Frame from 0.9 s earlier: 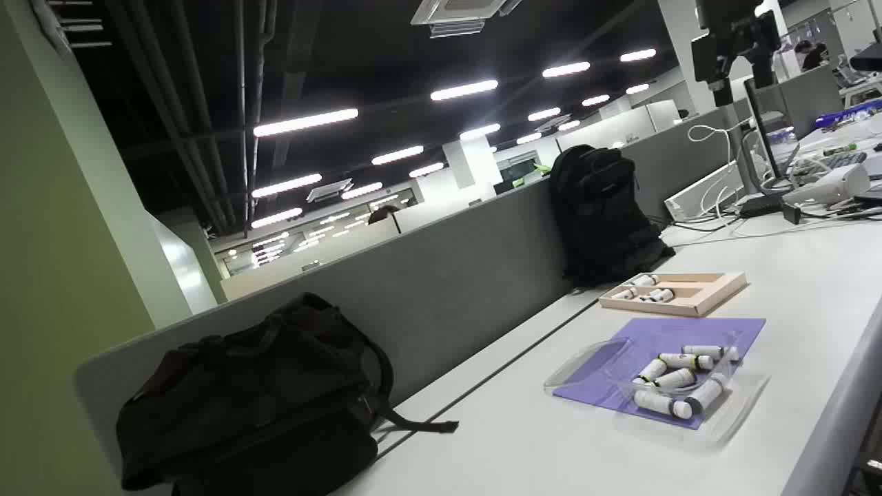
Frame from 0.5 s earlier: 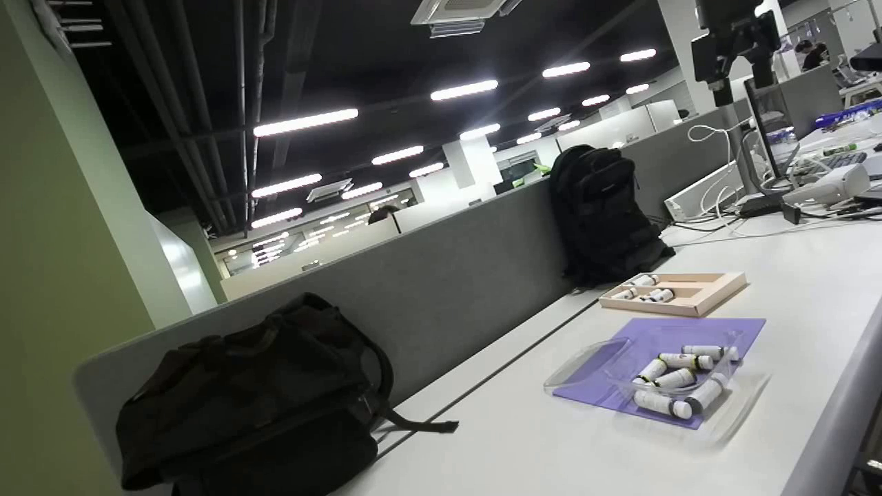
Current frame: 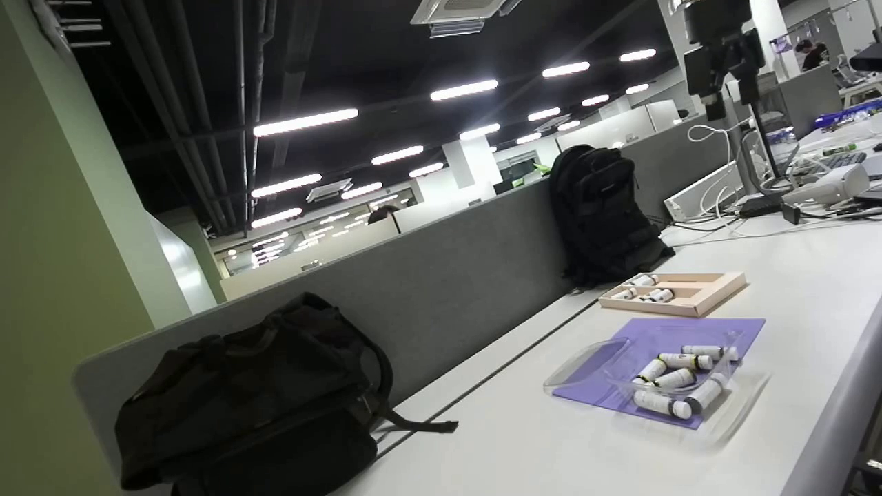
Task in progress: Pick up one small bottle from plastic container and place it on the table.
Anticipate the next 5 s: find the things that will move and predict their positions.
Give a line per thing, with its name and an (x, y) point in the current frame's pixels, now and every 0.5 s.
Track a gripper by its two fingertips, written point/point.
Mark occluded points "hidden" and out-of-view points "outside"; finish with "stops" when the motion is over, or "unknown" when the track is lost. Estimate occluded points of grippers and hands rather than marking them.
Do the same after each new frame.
gripper: (747, 102)/(717, 117) (655, 183)/(649, 199) (639, 289)/(669, 318) (607, 293)/(652, 310) (604, 294)/(649, 310) (613, 298)/(649, 316) (625, 344)/(659, 367) (634, 368)/(667, 395) (646, 370)/(678, 398) (664, 385)/(680, 400) (668, 385)/(677, 394)

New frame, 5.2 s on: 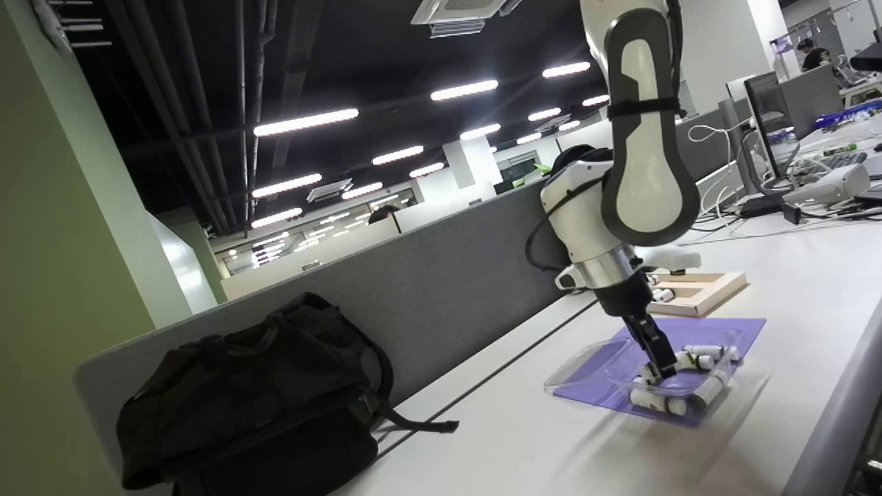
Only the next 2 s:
small white bottle: (666, 371) (671, 266) (714, 248) (724, 297) (724, 325)
gripper: (661, 370)/(669, 378) (659, 268)/(664, 275) (710, 247)/(711, 254) (722, 302)/(722, 310) (704, 315)/(704, 330)

